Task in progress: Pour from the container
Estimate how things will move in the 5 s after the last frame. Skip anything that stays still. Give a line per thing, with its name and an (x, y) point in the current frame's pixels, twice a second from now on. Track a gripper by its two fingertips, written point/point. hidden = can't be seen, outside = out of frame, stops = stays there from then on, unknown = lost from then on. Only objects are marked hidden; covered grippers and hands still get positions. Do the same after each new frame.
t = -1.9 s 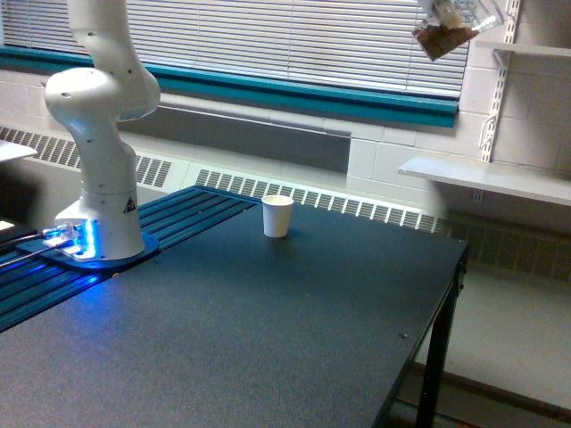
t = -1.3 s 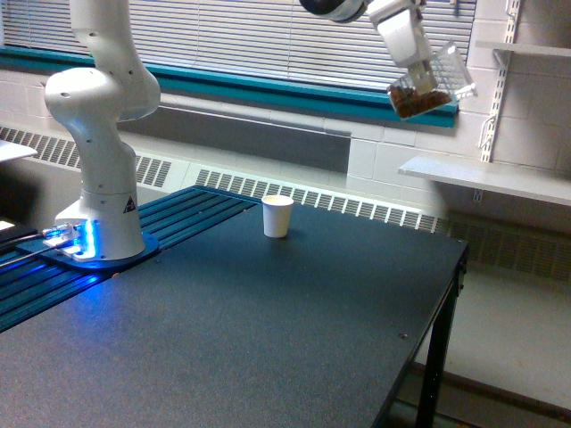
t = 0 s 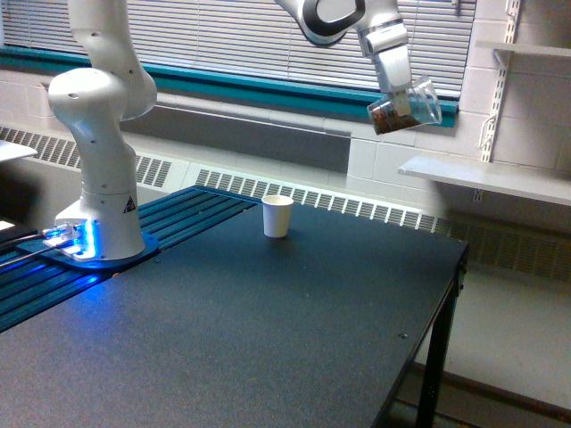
clear plastic container: (405, 107) (386, 103) (359, 109) (337, 115) (317, 120) (298, 125) (278, 133) (261, 140) (253, 147) (251, 154) (253, 159)
gripper: (402, 115)/(401, 115) (383, 111)/(383, 111) (356, 116)/(355, 116) (334, 121)/(334, 121) (315, 127)/(315, 127) (299, 130)/(299, 130) (278, 137)/(279, 137) (258, 146)/(259, 146) (250, 153)/(252, 153) (249, 159)/(250, 158) (250, 164)/(251, 163)

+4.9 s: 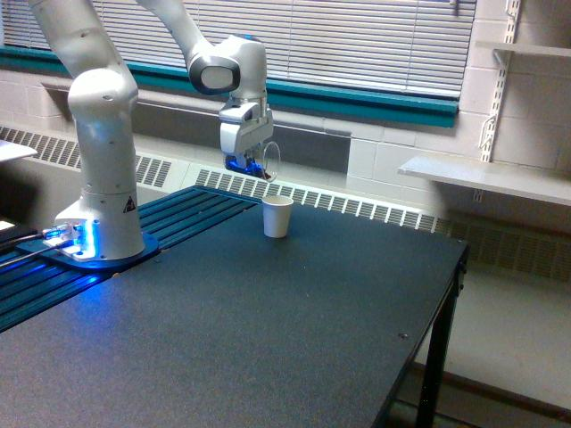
clear plastic container: (252, 158) (253, 164) (253, 168) (254, 170) (255, 173) (256, 175) (257, 177) (261, 178) (266, 179) (270, 177) (270, 175)
gripper: (250, 163)/(251, 162) (249, 169)/(251, 168) (249, 173)/(251, 172) (249, 174)/(251, 173) (250, 177)/(251, 175) (251, 179)/(253, 177) (252, 180)/(254, 179) (255, 183)/(257, 181) (261, 183)/(262, 182) (264, 182)/(265, 181) (266, 178)/(267, 177)

